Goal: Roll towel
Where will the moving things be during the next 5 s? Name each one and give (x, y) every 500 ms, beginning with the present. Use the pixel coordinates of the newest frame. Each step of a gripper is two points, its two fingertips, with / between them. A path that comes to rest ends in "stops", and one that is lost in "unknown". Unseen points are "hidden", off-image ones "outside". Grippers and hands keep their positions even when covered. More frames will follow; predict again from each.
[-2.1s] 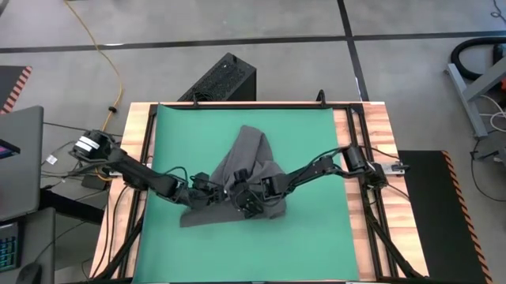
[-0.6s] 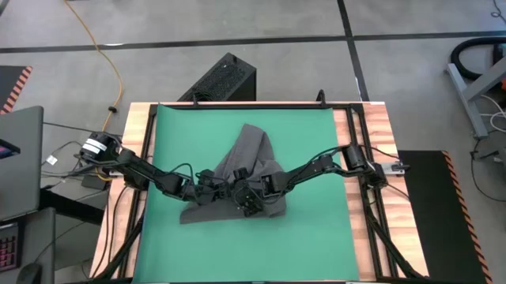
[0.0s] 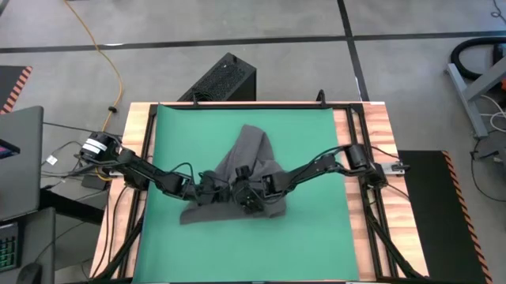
gray towel: (242, 182) (238, 191) (224, 210) (221, 209) (221, 208) (221, 208) (221, 200) (229, 162) (240, 131) (248, 114) (247, 99)
robot's left gripper: (231, 195)/(231, 195) (226, 206)/(226, 206) (201, 213)/(201, 213) (193, 192)/(193, 192) (195, 183)/(195, 183) (197, 180)/(197, 180) (199, 171)/(199, 171) (203, 138)/(203, 138) (197, 100)/(197, 100) (192, 90)/(192, 90) (189, 57)/(189, 57)
robot's right gripper: (235, 194)/(233, 183) (252, 184)/(248, 172) (250, 163)/(247, 153) (257, 157)/(253, 148) (258, 155)/(255, 146) (259, 161)/(256, 154) (262, 153)/(261, 153) (270, 113)/(270, 112) (295, 83)/(296, 82) (304, 73)/(304, 72) (308, 53)/(309, 53)

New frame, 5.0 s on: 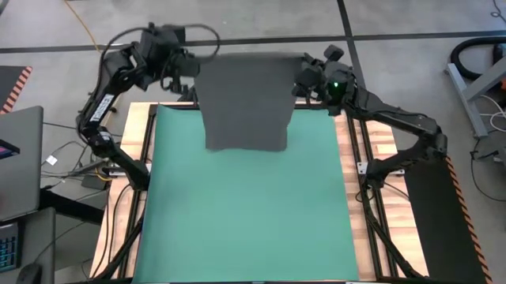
gray towel: (247, 99) (249, 77) (252, 108) (255, 139) (258, 170) (257, 170) (257, 169) (257, 167) stops
robot's left gripper: (189, 57)/(189, 57) (191, 52)/(191, 52) (206, 150)/(206, 150) (212, 178)/(212, 178) (214, 166)/(214, 166) (210, 169)/(210, 169) (216, 157)/(216, 157) (220, 148)/(220, 148) (221, 150)/(221, 150) (221, 142)/(221, 142) (220, 141)/(220, 141)
robot's right gripper: (308, 53)/(309, 53) (310, 52)/(310, 52) (301, 136)/(302, 135) (304, 169)/(304, 168) (298, 155)/(298, 155) (291, 148)/(291, 147) (296, 148)/(296, 147) (296, 143)/(296, 142) (292, 143)/(292, 142) (291, 141)/(292, 140) (291, 141)/(292, 137)

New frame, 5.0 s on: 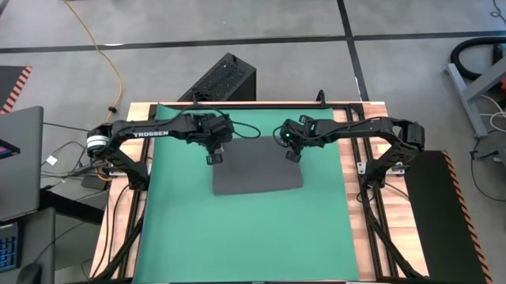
gray towel: (255, 165) (255, 166) (255, 166) (255, 166) (256, 166) (256, 166) (253, 164) (244, 159) (244, 159) (242, 163) (241, 168)
robot's left gripper: (220, 141)/(220, 141) (219, 143)/(219, 143) (218, 140)/(219, 145) (237, 157)/(237, 158) (234, 169)/(234, 169) (231, 186)/(231, 186) (217, 186)/(217, 186) (197, 148)/(197, 148) (218, 140)/(218, 140) (250, 166)/(250, 166) (246, 179)/(246, 179)
robot's right gripper: (291, 141)/(292, 137) (290, 141)/(294, 133) (280, 145)/(283, 137) (288, 151)/(290, 144) (292, 145)/(296, 138) (295, 124)/(300, 118) (297, 127)/(300, 121) (289, 140)/(290, 133) (276, 156)/(276, 151) (283, 163)/(283, 161) (281, 192)/(281, 190)

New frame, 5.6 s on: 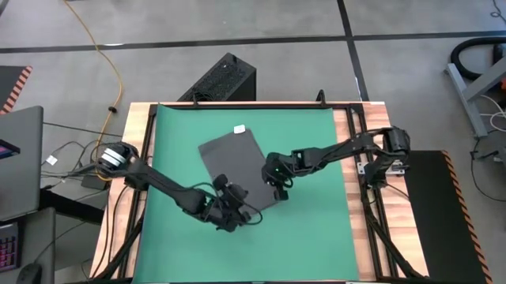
gray towel: (240, 174) (239, 174) (241, 177) (249, 185) stops
robot's left gripper: (249, 191)/(249, 191) (249, 210)/(249, 210) (236, 223)/(236, 223) (217, 229)/(217, 229) (230, 219)/(230, 220) (230, 224)/(226, 234) (225, 222)/(221, 230) (226, 222)/(221, 230) (230, 220)/(225, 227) (226, 215)/(222, 221) (227, 223)/(223, 229)
robot's right gripper: (265, 185)/(265, 184) (265, 187)/(265, 186) (269, 198)/(269, 198) (271, 216)/(271, 216) (278, 217)/(276, 212) (290, 232)/(280, 219) (285, 231)/(276, 220) (283, 231)/(274, 220) (280, 230)/(272, 217) (278, 231)/(271, 217) (276, 231)/(269, 218)

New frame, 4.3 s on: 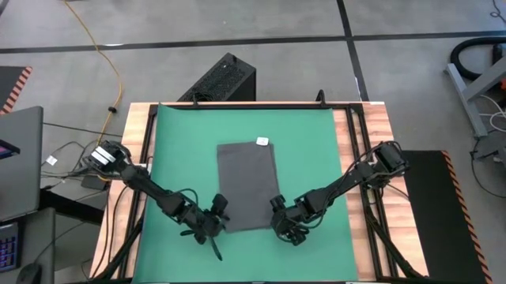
gray towel: (248, 187) (248, 186) (248, 186) (249, 186) (253, 187) (258, 188) (260, 188) (261, 186) stops
robot's left gripper: (228, 218)/(224, 224) (227, 225)/(223, 231) (228, 223)/(224, 230) (225, 224)/(223, 228) (227, 223)/(227, 223) (231, 222)/(231, 222) (235, 217)/(235, 218) (234, 208)/(234, 208) (235, 207)/(235, 207) (234, 207)/(234, 207) (240, 211)/(239, 215)
robot's right gripper: (279, 231)/(272, 217) (277, 231)/(270, 217) (276, 231)/(269, 217) (275, 221)/(274, 216) (276, 223)/(275, 222) (278, 229)/(278, 228) (278, 226)/(278, 225) (282, 217)/(282, 216) (282, 212)/(282, 211) stops

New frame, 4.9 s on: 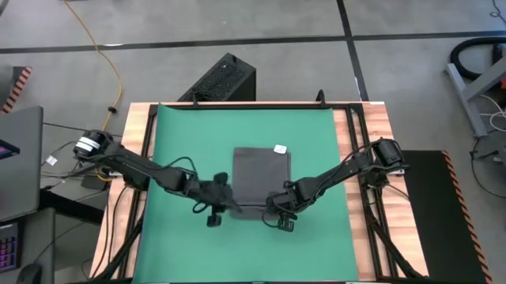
robot's left gripper: (235, 203)/(235, 207) (245, 212)/(244, 212) (242, 209)/(242, 209) (241, 209)/(241, 209) (240, 209)/(240, 209) (238, 208)/(238, 208) (248, 199)/(248, 199) (248, 202)/(248, 202) (244, 202)/(244, 202) stops
robot's right gripper: (282, 209)/(282, 208) (281, 208)/(281, 208) (281, 208)/(281, 206) (284, 200)/(285, 192) (277, 210)/(276, 203) (283, 204)/(283, 199) (283, 204)/(282, 200) (282, 204)/(282, 200) (281, 201)/(279, 191) (285, 214)/(278, 201) (285, 210)/(280, 197)

